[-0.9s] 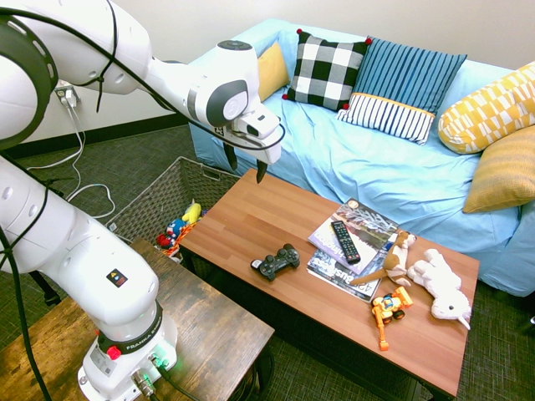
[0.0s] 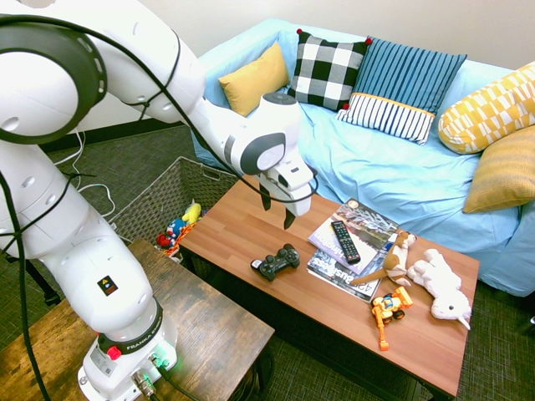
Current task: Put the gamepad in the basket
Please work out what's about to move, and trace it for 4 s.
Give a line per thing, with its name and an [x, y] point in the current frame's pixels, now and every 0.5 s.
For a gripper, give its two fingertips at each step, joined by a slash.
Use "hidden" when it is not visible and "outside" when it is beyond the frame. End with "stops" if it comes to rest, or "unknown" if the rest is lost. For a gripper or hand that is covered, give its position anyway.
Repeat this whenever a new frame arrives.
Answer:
black gamepad: [276, 262] [276, 262] [276, 262] [276, 265] [276, 265] [269, 255] [233, 214] [197, 173] [170, 178]
gripper: [287, 226]/[270, 208] [289, 254]/[273, 236] [286, 269]/[273, 251] [284, 279]/[271, 261] [284, 277]/[271, 258] [284, 270]/[276, 259] [276, 221]/[266, 211] [214, 168]/[203, 161] [176, 174]/[166, 169]

